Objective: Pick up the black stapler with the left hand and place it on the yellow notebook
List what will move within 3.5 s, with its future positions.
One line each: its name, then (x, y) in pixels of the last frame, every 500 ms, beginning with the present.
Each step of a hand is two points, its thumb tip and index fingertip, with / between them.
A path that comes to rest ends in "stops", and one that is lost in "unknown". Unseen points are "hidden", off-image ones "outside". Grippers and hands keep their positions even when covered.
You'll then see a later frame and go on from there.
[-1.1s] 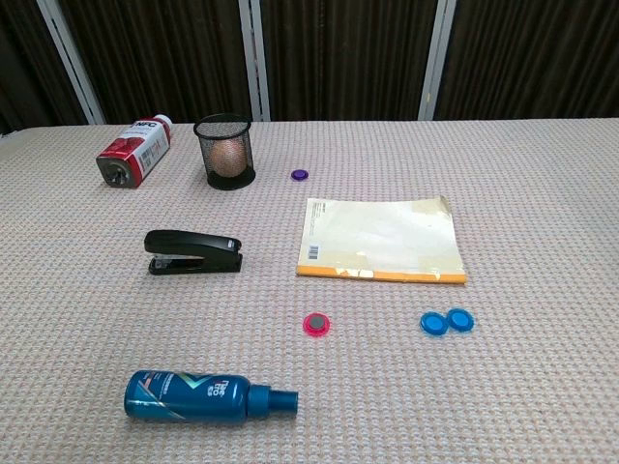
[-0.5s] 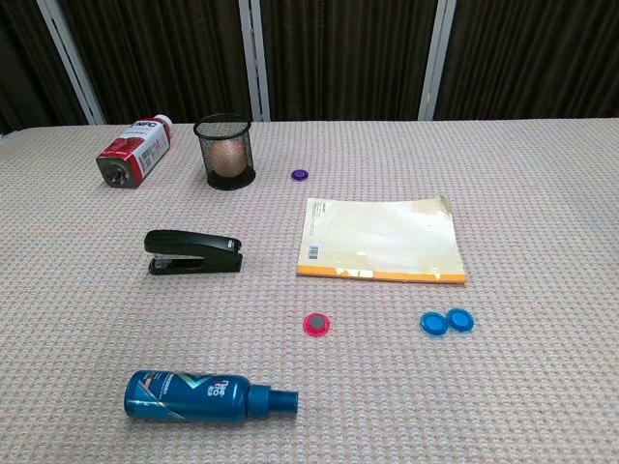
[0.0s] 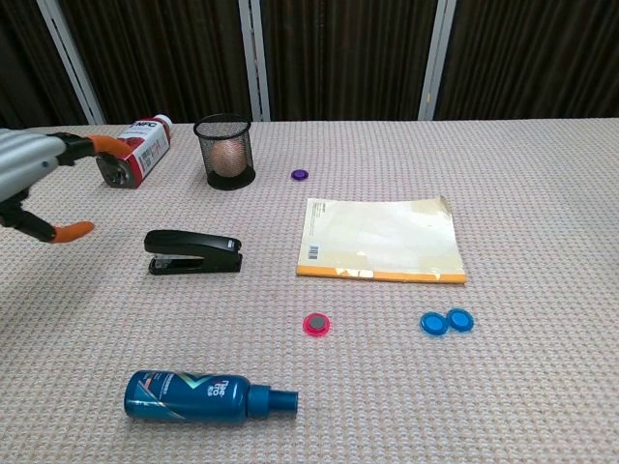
black stapler: (193, 252) (193, 252) (193, 252) (192, 253) (259, 210) (345, 219) (381, 227) (386, 233)
left robot hand: (92, 226)/(131, 151) (156, 251)/(196, 188) (210, 275)/(235, 240) (223, 267)/(231, 239) (293, 220)/(299, 190) (377, 232)/(383, 202) (412, 236)/(433, 185) (416, 234)/(459, 150)

